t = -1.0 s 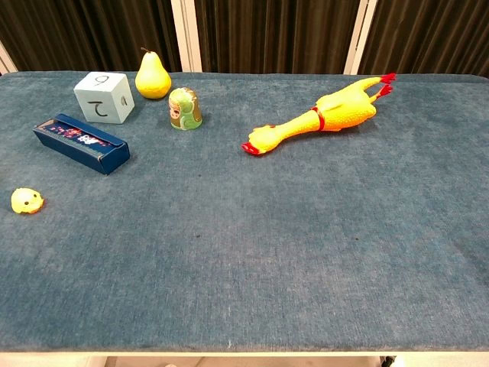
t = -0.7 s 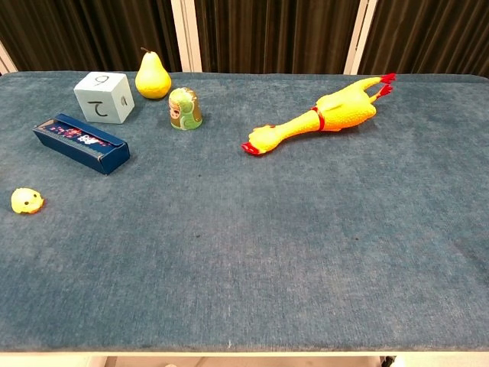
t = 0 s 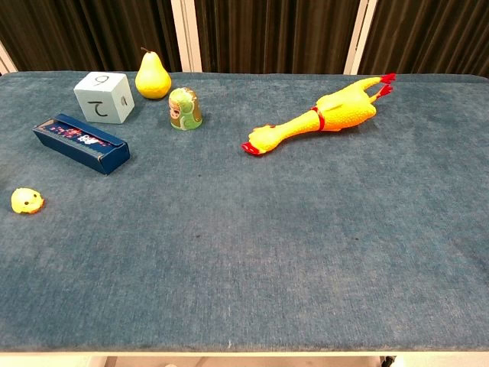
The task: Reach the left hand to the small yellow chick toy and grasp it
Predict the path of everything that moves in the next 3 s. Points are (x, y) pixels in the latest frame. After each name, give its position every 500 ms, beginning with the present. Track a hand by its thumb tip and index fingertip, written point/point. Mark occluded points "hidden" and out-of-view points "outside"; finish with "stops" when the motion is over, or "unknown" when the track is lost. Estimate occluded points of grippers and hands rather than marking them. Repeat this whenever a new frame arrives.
left black robot hand: outside (0, 183)/(5, 132) (0, 203)/(14, 155) (3, 216)/(35, 174) (13, 221)/(41, 188) (17, 221)/(36, 198) (17, 218)/(32, 200)

